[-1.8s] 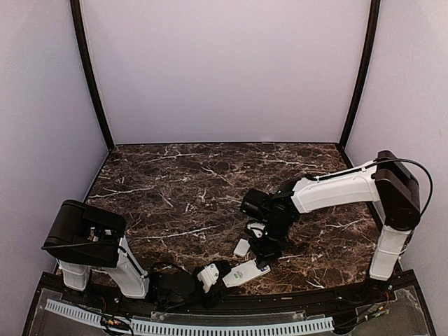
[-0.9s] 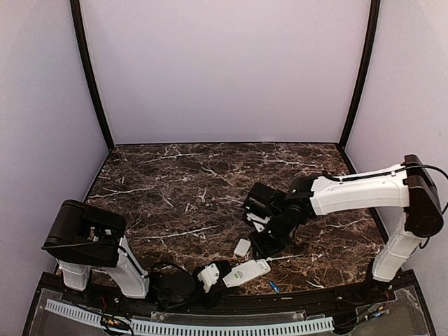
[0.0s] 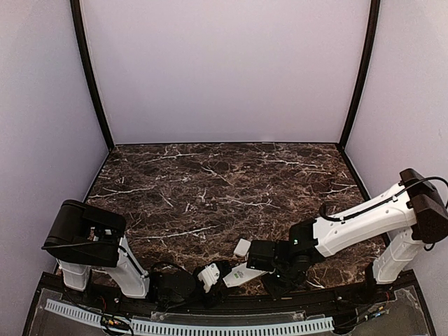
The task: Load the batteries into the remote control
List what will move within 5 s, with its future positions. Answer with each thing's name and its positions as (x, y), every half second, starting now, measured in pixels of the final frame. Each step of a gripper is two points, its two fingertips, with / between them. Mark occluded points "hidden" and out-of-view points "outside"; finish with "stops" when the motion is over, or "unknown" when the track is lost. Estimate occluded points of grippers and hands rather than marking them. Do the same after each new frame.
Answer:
robot's right gripper: (273, 294)/(278, 292) (272, 291)/(274, 291) (272, 268)/(274, 267) (270, 268)/(271, 267) (268, 270)/(270, 269) (266, 269)/(267, 268) (264, 268)/(265, 267) (262, 269)/(265, 268) (258, 266)/(263, 264) (257, 263)/(263, 261) (267, 262)/(268, 262)

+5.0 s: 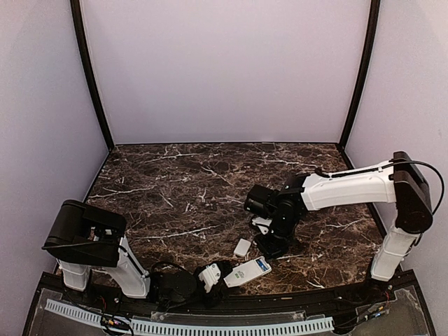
white remote control: (246, 273) (246, 273) (246, 273) (246, 273) (246, 273) (246, 273) (246, 273) (246, 273) (246, 274) (250, 278) (253, 282)
blue battery: (261, 265) (261, 265) (261, 265) (261, 265) (261, 265) (261, 265) (261, 265) (261, 265) (261, 266) (265, 272) (269, 276)
robot's right gripper: (266, 261)/(267, 261) (264, 264)/(264, 264) (261, 266)/(261, 266) (267, 242)/(273, 240) (265, 247)/(272, 241) (263, 251)/(268, 246) (267, 248)/(268, 247) (269, 243)/(270, 242) (268, 253)/(269, 253) stops

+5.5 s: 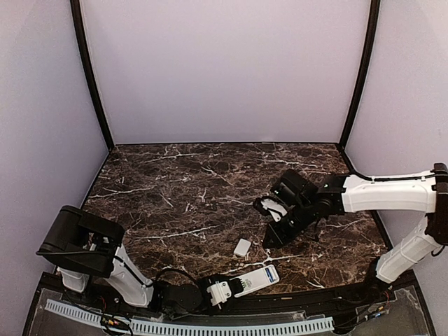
white battery: (267, 251) (259, 239) (236, 200) (226, 186) (221, 188) (219, 188) (217, 202) (216, 213) (217, 216) (217, 210) (218, 187)
robot's left gripper: (235, 278)/(243, 295) (222, 262)/(234, 291) (220, 224)/(234, 242) (218, 194)/(229, 203) (223, 192)/(230, 198) (224, 192)/(225, 193) (216, 204)/(218, 206) (217, 215)/(218, 218) (219, 217)/(221, 219) (212, 208)/(223, 231) (201, 181)/(209, 204)
robot's right gripper: (264, 245)/(265, 245) (257, 235)/(258, 235) (232, 185)/(233, 184) (223, 179)/(224, 179) (219, 186)/(220, 186) (219, 187)/(220, 187) (226, 188)/(233, 184) (219, 213)/(226, 210) (220, 216)/(222, 215) (220, 216)/(221, 216) (227, 178)/(227, 177)

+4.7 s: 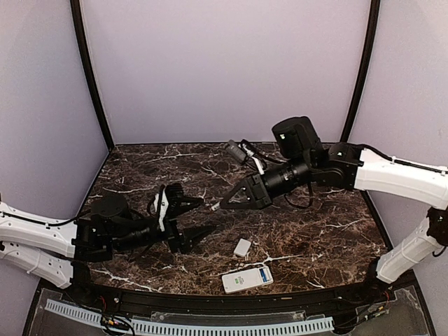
white battery: (217, 206) (219, 177) (219, 181) (219, 182) (219, 182) (222, 188) (219, 202) (220, 203) hidden hidden hidden
robot's left gripper: (204, 201)/(216, 227) (207, 174)/(212, 192) (212, 176)/(215, 190) (210, 175)/(214, 185) (214, 182)/(215, 185) (213, 187)/(214, 190) (212, 203)/(213, 205) stops
robot's right gripper: (221, 206)/(222, 206) (225, 179)/(225, 178) (225, 182)/(225, 181) (225, 182)/(225, 181) (225, 182)/(225, 181) (230, 195)/(230, 187) (252, 204)/(250, 184) (229, 210)/(229, 189) (216, 205)/(216, 193) (218, 206)/(217, 197) (217, 205)/(217, 202)

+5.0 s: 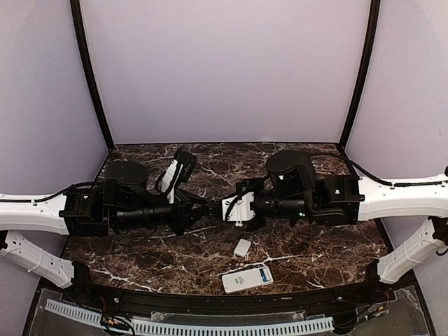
white battery: hidden hidden (226, 180) hidden hidden hidden hidden hidden (286, 265) (263, 262) (264, 264)
robot's left gripper: (213, 204)/(214, 206) (186, 183)/(197, 200) (188, 185)/(201, 203) (179, 203)/(195, 217) (177, 207)/(194, 221) (173, 206)/(191, 219) (170, 206)/(187, 220) (168, 210)/(186, 225) (178, 229)/(197, 255) (211, 264)/(219, 295) (228, 272)/(234, 298)
robot's right gripper: (217, 205)/(217, 202) (222, 195)/(222, 192) (242, 178)/(243, 177) (298, 261)/(299, 261) (295, 271)/(300, 270) (292, 272)/(299, 269) (290, 267)/(295, 266) (292, 267)/(294, 266) (284, 259)/(285, 258) (261, 255)/(262, 255) (262, 257)/(263, 257)

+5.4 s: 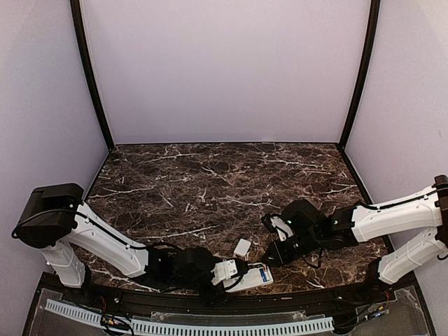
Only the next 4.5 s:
robot's right gripper: (262, 260)/(264, 260) (262, 260)/(264, 260) (264, 263)/(265, 263) (263, 264)/(264, 264) (262, 270)/(263, 269) (262, 271)/(264, 270) (262, 272)/(263, 272) (262, 272)/(263, 271) (269, 258)/(271, 257) (288, 253)/(289, 253)

